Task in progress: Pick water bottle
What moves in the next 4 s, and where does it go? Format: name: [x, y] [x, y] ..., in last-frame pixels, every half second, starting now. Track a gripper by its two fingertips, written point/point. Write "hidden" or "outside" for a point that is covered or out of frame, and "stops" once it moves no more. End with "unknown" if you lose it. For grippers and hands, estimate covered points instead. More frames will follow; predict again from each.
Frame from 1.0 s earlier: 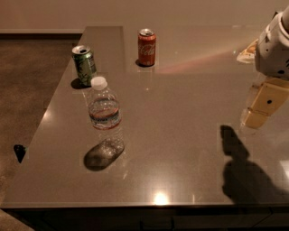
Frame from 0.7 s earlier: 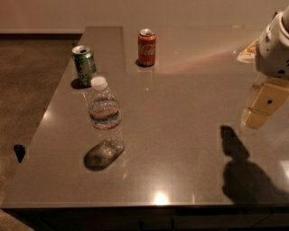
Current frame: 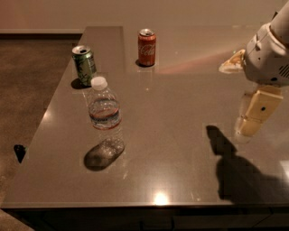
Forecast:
clear plastic water bottle: [106, 116] [106, 116] [106, 116] [106, 116] [107, 115] [107, 112] [108, 110] [119, 109] [132, 103]
robot gripper: [242, 139]/[221, 69] [216, 157]/[191, 85] [177, 158]/[158, 88] [132, 151]/[124, 83] [116, 142]/[114, 79] [114, 133]/[115, 76] [112, 124]/[117, 72] [117, 125]/[122, 73] [121, 128]/[131, 74]

